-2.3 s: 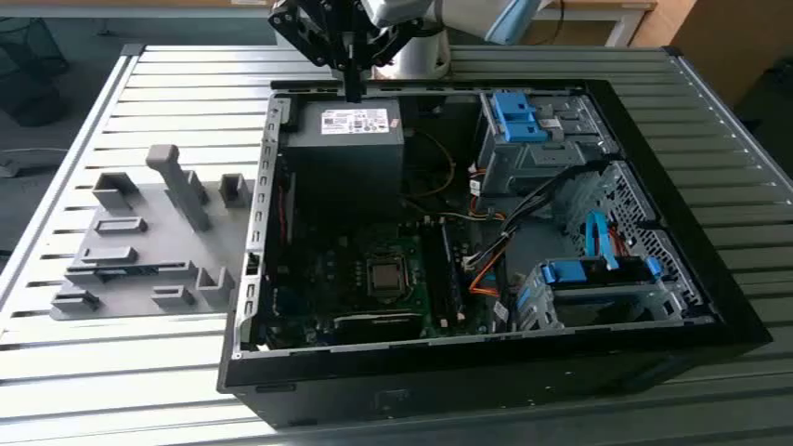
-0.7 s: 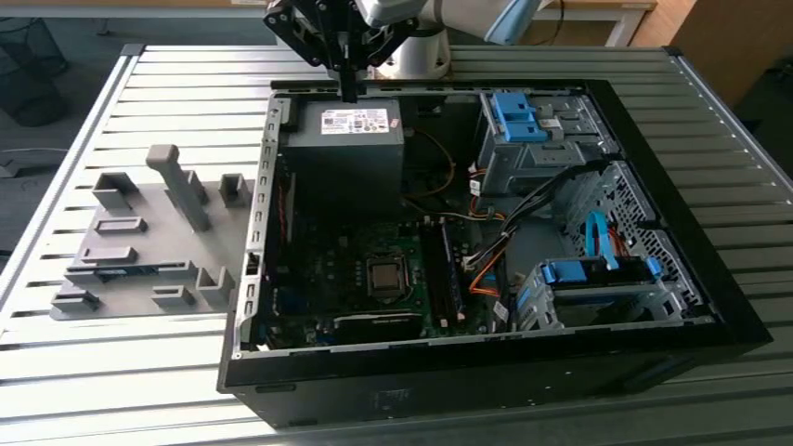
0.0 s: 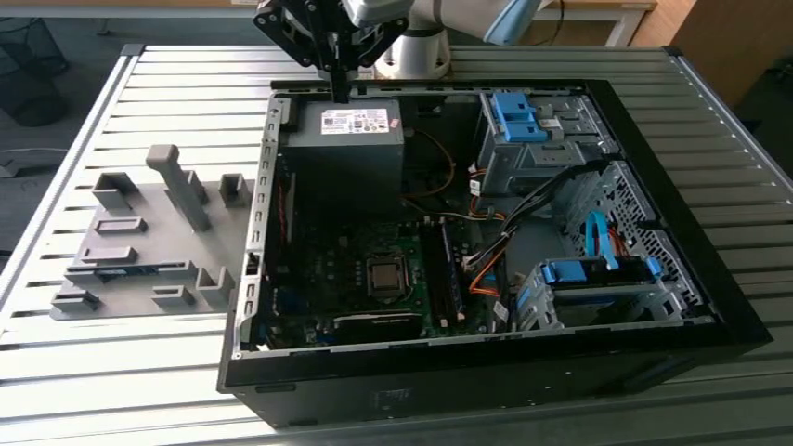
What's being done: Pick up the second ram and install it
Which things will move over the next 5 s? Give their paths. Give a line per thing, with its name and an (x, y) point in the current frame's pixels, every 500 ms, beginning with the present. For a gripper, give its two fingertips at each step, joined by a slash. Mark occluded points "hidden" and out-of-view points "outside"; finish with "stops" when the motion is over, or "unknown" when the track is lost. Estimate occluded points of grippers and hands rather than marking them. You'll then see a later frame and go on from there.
black robot gripper: (337, 102)/(346, 102) (335, 102)/(344, 102) (333, 102)/(342, 102) (330, 102)/(338, 102) (323, 103)/(331, 103) (313, 104)/(322, 104) (312, 104)/(321, 104) stops

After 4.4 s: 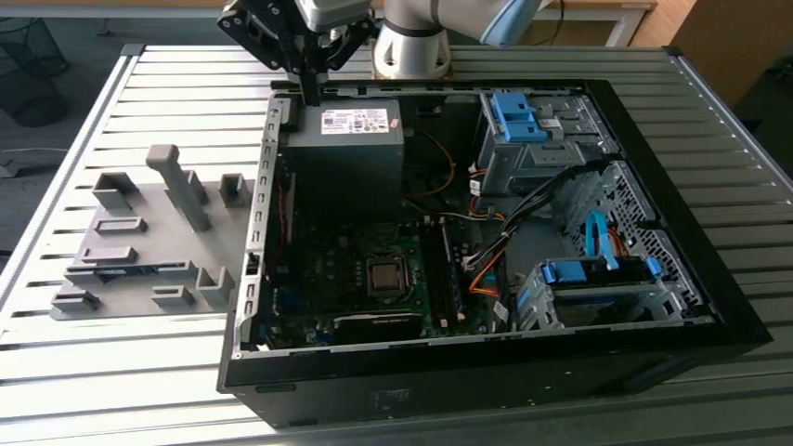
black robot gripper: (309, 104)/(317, 104) (307, 105)/(316, 105) (306, 105)/(314, 105) (305, 105)/(313, 105) (304, 105)/(313, 105) (303, 105)/(312, 105) (300, 105)/(309, 105) (295, 106)/(303, 106) (289, 106)/(298, 106) (284, 107)/(293, 107) (282, 107)/(290, 107)

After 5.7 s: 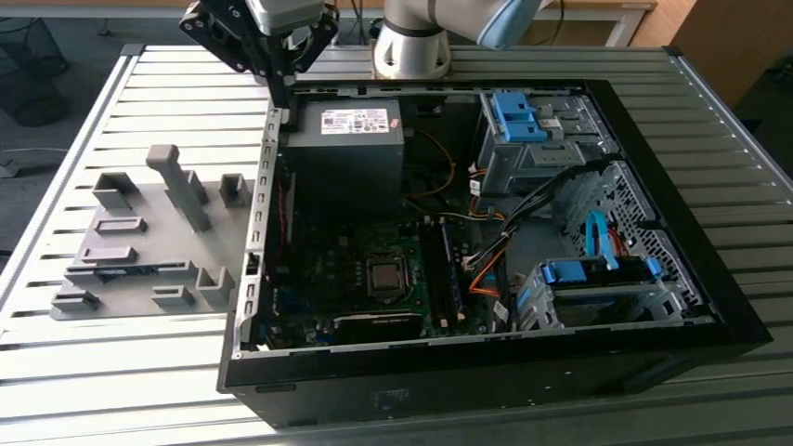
black robot gripper: (278, 108)/(286, 107) (275, 110)/(284, 108) (268, 110)/(277, 110) (258, 110)/(266, 110) (252, 111)/(260, 111) (248, 111)/(257, 111) (247, 111)/(255, 111) (246, 111)/(254, 111) (243, 111)/(252, 111) stops

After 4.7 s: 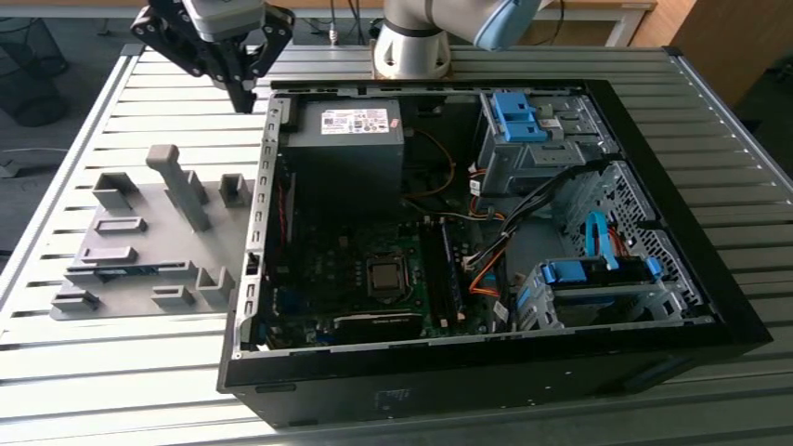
black robot gripper: (239, 111)/(248, 111) (236, 111)/(245, 111) (232, 111)/(241, 111) (229, 112)/(238, 112) (226, 112)/(235, 112) (224, 113)/(232, 113) (217, 114)/(226, 114) (210, 115)/(219, 115) (203, 116)/(211, 116) (195, 117)/(204, 117) (187, 118)/(196, 118)

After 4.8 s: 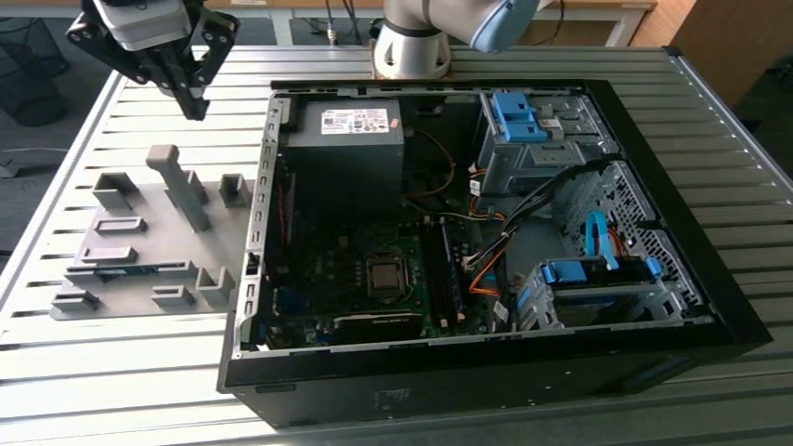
black robot gripper: (191, 118)/(200, 118) (180, 118)/(190, 118) (170, 119)/(180, 119) (162, 119)/(172, 119) (160, 119)/(170, 119) (157, 119)/(167, 119) (154, 119)/(164, 119) (147, 120)/(157, 120) (141, 120)/(151, 120) stops

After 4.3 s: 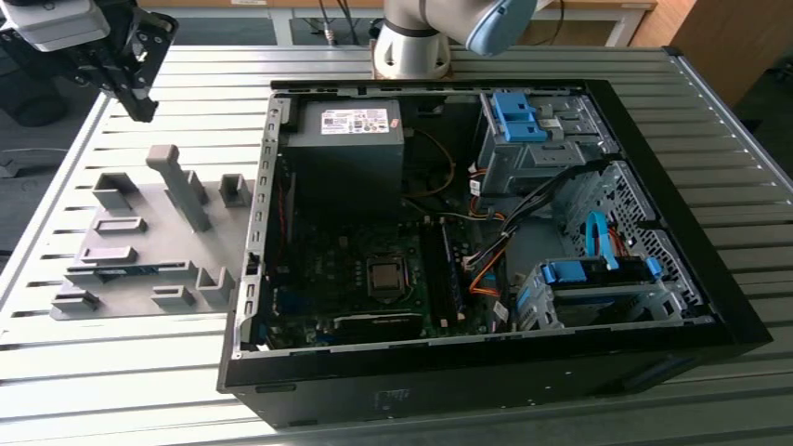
black robot gripper: (138, 120)/(147, 120) (136, 120)/(146, 120) (134, 120)/(144, 120) (132, 120)/(142, 120) (127, 121)/(137, 121) (117, 123)/(127, 123) (106, 125)/(116, 125) (97, 126)/(107, 126) (92, 127)/(101, 127) (86, 127)/(96, 127) (84, 128)/(94, 128)

